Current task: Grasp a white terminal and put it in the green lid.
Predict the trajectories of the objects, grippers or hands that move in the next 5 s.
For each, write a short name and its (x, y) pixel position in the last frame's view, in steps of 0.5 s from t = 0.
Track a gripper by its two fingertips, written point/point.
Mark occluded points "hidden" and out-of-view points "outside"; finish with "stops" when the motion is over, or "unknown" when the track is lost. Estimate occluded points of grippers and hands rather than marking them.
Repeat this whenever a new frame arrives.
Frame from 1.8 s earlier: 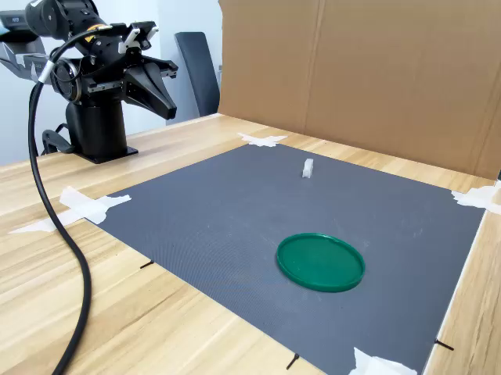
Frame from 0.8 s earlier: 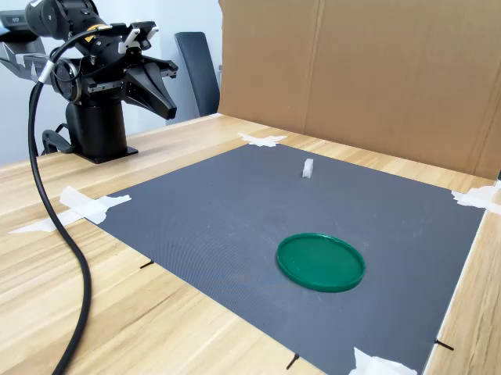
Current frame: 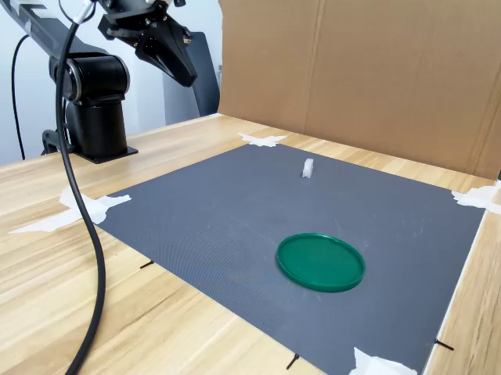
black robot gripper: (193, 80)/(189, 81) (237, 53)/(234, 55) outside (301, 12)/(305, 13) (322, 20)/(325, 22) (306, 68)/(316, 70) (294, 108)/(309, 111) (290, 120)/(306, 127) (292, 141)/(307, 149) (298, 150)/(314, 159) (302, 131)/(325, 137)

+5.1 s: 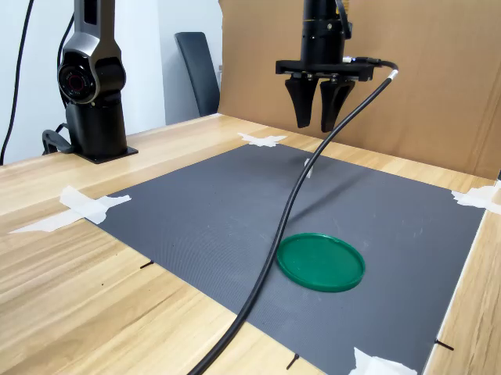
white terminal: (308, 168) (308, 168) (308, 168) (308, 168) (308, 168) (308, 168) (308, 168) (309, 159) (313, 147) (322, 144) (307, 193)
black robot gripper: (303, 127)/(327, 131) (287, 146)/(311, 151) (295, 157)/(318, 162) (299, 153)/(325, 157) (292, 160)/(318, 164) (294, 171)/(320, 174) (296, 172)/(321, 175) (301, 163)/(319, 165) (311, 151)/(321, 153) (325, 148)/(331, 152) (312, 194)/(314, 201)

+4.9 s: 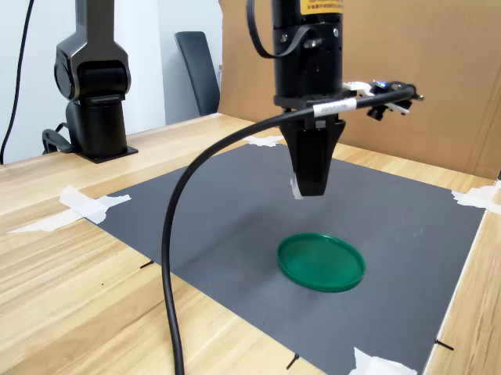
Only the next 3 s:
white terminal: (305, 186) (314, 220) (323, 248) (328, 250) stops
black robot gripper: (310, 188)/(312, 195) (320, 219)/(321, 226) (329, 240)/(331, 251) (346, 176)/(352, 191) (362, 95)/(371, 102) outside (164, 70)/(159, 72)

